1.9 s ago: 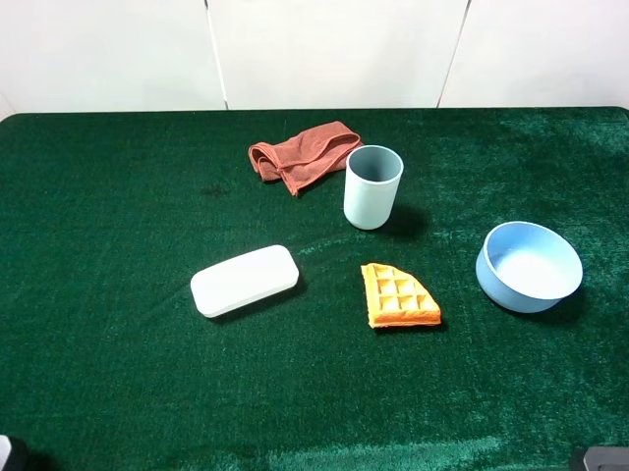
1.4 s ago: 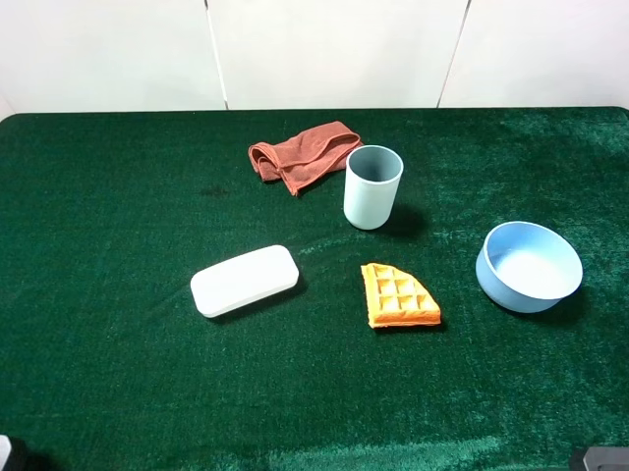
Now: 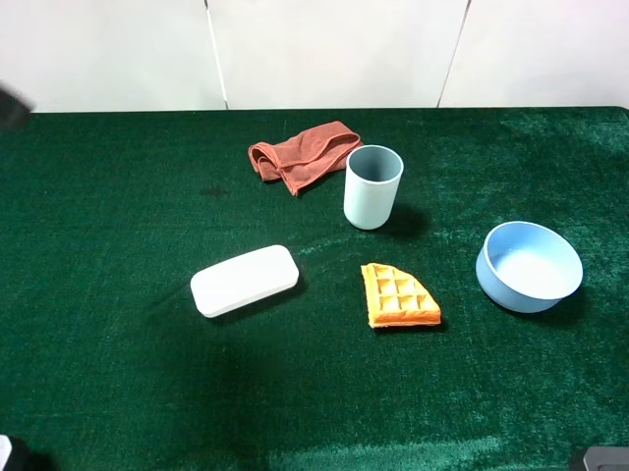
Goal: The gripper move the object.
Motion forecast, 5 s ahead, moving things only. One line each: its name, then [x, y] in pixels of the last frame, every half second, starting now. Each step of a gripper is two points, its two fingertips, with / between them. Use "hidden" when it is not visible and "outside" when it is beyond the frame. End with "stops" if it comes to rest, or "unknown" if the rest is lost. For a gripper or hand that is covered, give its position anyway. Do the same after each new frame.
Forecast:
rust-red cloth: [306, 156] [306, 156] [306, 156] [306, 156] [306, 156] [306, 156] [306, 156] [306, 155] [308, 154] [309, 152] [307, 142]
black robot gripper: [22, 121]/[30, 109] [170, 70]/[179, 60] [270, 99]/[280, 91] [291, 148]/[299, 137] [293, 168]/[303, 136] [292, 181]/[300, 151] [289, 179]/[299, 152] [287, 182]/[298, 159] [287, 177]/[293, 166] [287, 175]/[292, 167] [289, 159]/[294, 152]

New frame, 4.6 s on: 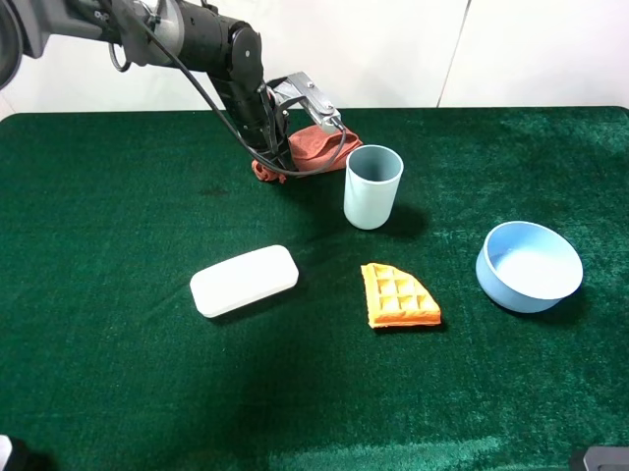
rust-red cloth: [309, 152] [307, 140] [298, 117] [268, 93] [200, 98] [138, 136] [122, 185] [103, 224] [104, 254] [98, 276] [95, 282]
black robot gripper: [287, 175]/[292, 167] [289, 156]/[295, 148] [282, 124]/[290, 116] [244, 92]/[254, 82] [166, 96]/[177, 84] [104, 141]/[114, 127] [104, 199]/[110, 186] [101, 243]/[105, 231] [106, 274]/[110, 261] [105, 292]/[109, 279] [104, 296]/[108, 283]

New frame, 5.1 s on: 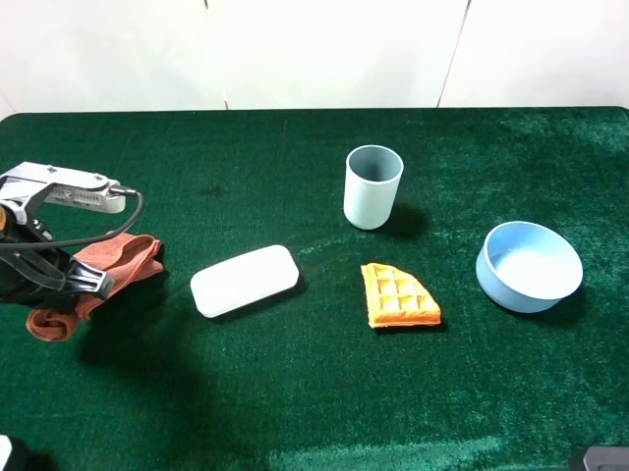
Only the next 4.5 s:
rust-red cloth: [95, 282] [99, 295] stops
black robot gripper: [104, 296]/[108, 283] [106, 311]/[108, 277] [106, 317]/[108, 275] [109, 313]/[111, 270] [115, 306]/[116, 262] outside outside outside outside outside

